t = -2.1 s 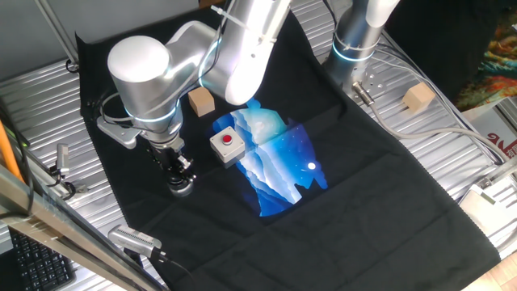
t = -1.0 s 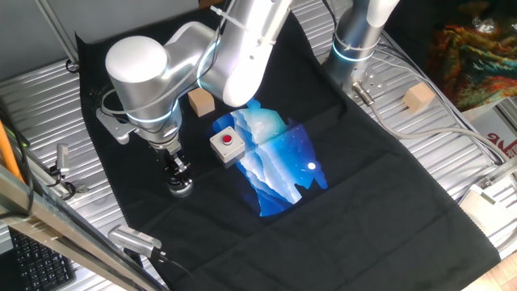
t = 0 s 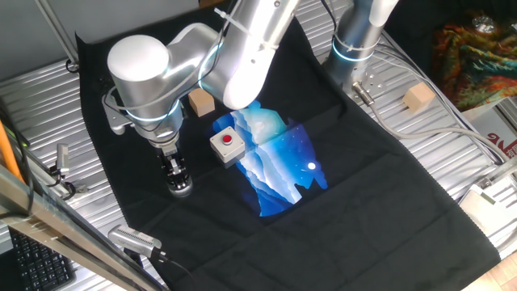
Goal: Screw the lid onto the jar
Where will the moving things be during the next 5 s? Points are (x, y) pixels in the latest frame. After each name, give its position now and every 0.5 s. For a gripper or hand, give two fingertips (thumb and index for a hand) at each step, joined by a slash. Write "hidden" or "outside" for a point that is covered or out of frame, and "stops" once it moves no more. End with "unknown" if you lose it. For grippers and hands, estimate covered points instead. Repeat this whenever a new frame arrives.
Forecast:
gripper: (179, 184)/(171, 165) (179, 184)/(172, 165) (180, 184)/(171, 165) (180, 183)/(171, 166) (182, 185)/(169, 163) (184, 184)/(167, 164) (190, 182)/(160, 164) (193, 177)/(159, 168) (193, 177)/(158, 169) (193, 177)/(158, 169) (190, 178)/(162, 171)

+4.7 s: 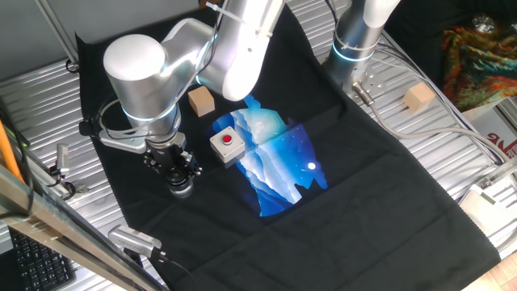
human hand: outside outside outside (497, 28)/(493, 38) (488, 44)/(482, 55) outside outside outside outside outside outside

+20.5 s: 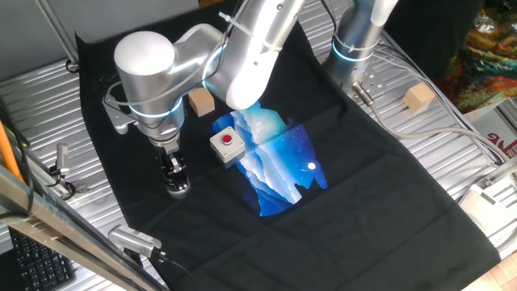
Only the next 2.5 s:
gripper: (178, 186)/(167, 165) (179, 186)/(166, 164) (182, 182)/(169, 160) (196, 169)/(182, 146) (216, 150)/(203, 132) (214, 153)/(202, 137)

